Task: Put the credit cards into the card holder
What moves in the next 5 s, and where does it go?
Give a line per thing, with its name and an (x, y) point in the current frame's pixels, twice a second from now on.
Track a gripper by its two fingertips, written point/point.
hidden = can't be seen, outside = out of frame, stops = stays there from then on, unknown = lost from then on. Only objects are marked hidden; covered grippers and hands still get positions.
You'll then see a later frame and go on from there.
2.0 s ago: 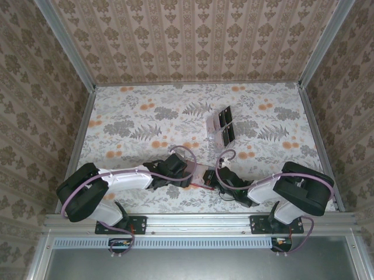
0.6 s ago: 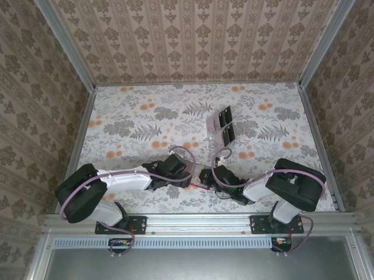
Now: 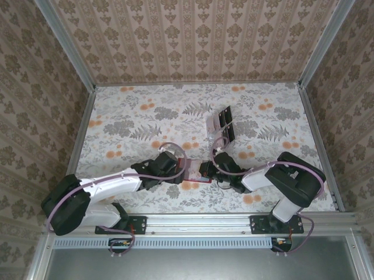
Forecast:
pale pink credit card: (196, 170) (196, 168) (199, 167) (202, 165) (201, 164) (201, 162) (200, 160) (199, 160) (198, 160) stops
robot's right gripper: (200, 168)/(200, 168) (200, 166)/(200, 166) (201, 164)/(201, 164) (205, 163)/(205, 163) (203, 160)/(204, 161) (201, 160)/(202, 160) (202, 159)/(202, 159) (201, 159)/(201, 160) (200, 159)/(201, 159) (199, 159)/(199, 159) (197, 161)/(197, 161)

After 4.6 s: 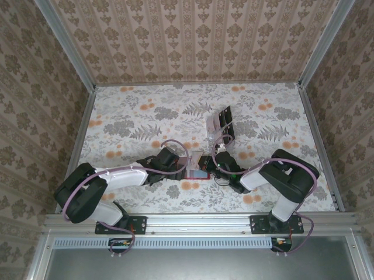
pale pink credit card: (196, 160) (196, 163) (195, 166) (194, 168) (192, 169) (190, 169) (187, 169) (190, 169) stops
robot's left gripper: (161, 166)/(180, 170) (161, 166)/(180, 170) (161, 166)/(180, 170) (161, 166)/(180, 170) (161, 166)/(180, 170) (161, 166)/(180, 170) (152, 166)/(171, 168) stops
robot's right gripper: (199, 159)/(199, 159) (196, 161)/(197, 161) (197, 164)/(197, 164) (196, 166)/(196, 166) (195, 168)/(195, 168) (192, 168)/(192, 168) (188, 165)/(191, 167) (187, 163)/(195, 166) (190, 163)/(200, 165) (199, 160)/(199, 160) (200, 165)/(200, 165)

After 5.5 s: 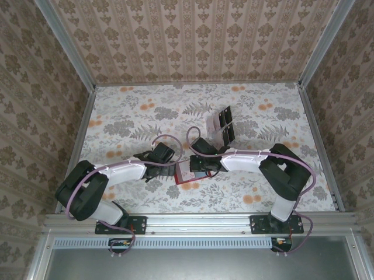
red card holder: (192, 171) (189, 171) (189, 171) (188, 171) (185, 171) stops
pale pink credit card: (187, 171) (182, 171) (181, 171) (180, 171) (177, 171) stops
robot's left gripper: (150, 166)/(170, 168) (151, 165)/(170, 167) (149, 163)/(169, 164) (144, 159)/(164, 157) (143, 160)/(163, 158) (143, 160)/(162, 158) (144, 159)/(163, 157) (143, 163)/(162, 160) (144, 164)/(162, 161) (145, 164)/(164, 161) (154, 175)/(172, 173)
robot's right gripper: (194, 165)/(194, 165) (187, 167)/(188, 167) (190, 167)/(193, 167) (188, 168)/(189, 168) (187, 171)/(187, 171) (182, 168)/(185, 168) (190, 159)/(199, 160) (186, 160)/(195, 159) (187, 163)/(195, 162) (181, 162)/(189, 163) (179, 160)/(186, 163)

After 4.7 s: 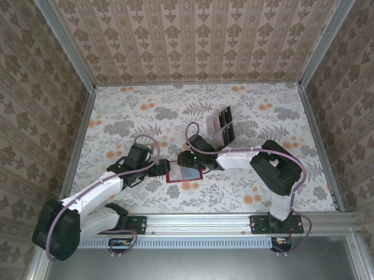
robot's left gripper: (148, 168)/(167, 166) (158, 173)/(175, 173) (165, 172)/(182, 172) (168, 170)/(186, 171) (167, 169)/(186, 170) (164, 169)/(184, 170) (164, 169)/(184, 170) (164, 169)/(184, 170) (161, 170)/(181, 171) (151, 166)/(171, 165) (137, 166)/(156, 161)
robot's right gripper: (180, 161)/(188, 163) (179, 160)/(186, 163) (179, 160)/(186, 163) (179, 160)/(186, 163) (180, 159)/(188, 162) (183, 157)/(191, 161) (186, 160)/(193, 163) (183, 161)/(191, 164) (181, 161)/(189, 164) (177, 161)/(185, 164) (164, 161)/(172, 164)

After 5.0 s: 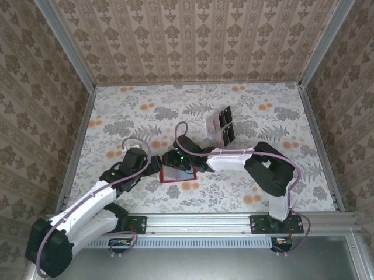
robot's right gripper: (164, 161)/(172, 164) (162, 165)/(170, 167) (183, 135)/(192, 136) (206, 126)/(213, 126) (208, 122)/(214, 122) stops

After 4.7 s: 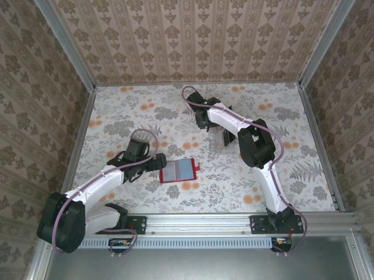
pale pink credit card: (213, 123) (213, 123) (213, 123) (213, 123) (213, 116) (194, 146) (185, 163) (187, 164) (188, 166) (187, 165) (185, 163)
robot's left gripper: (144, 164)/(162, 160) (144, 164)/(162, 160) (143, 164)/(162, 161) (144, 164)/(162, 161) (143, 165)/(162, 161) (141, 166)/(160, 163) (139, 170)/(159, 167) (142, 172)/(161, 170) (149, 170)/(168, 170) (145, 173)/(165, 172) (144, 173)/(164, 171)
robot's right gripper: (207, 124)/(214, 122) (209, 123)/(213, 122) (210, 121)/(213, 121) (210, 121)/(211, 121) (211, 114)/(211, 114) (193, 131)/(193, 131) (181, 166)/(182, 166) (190, 165)/(190, 165) stops

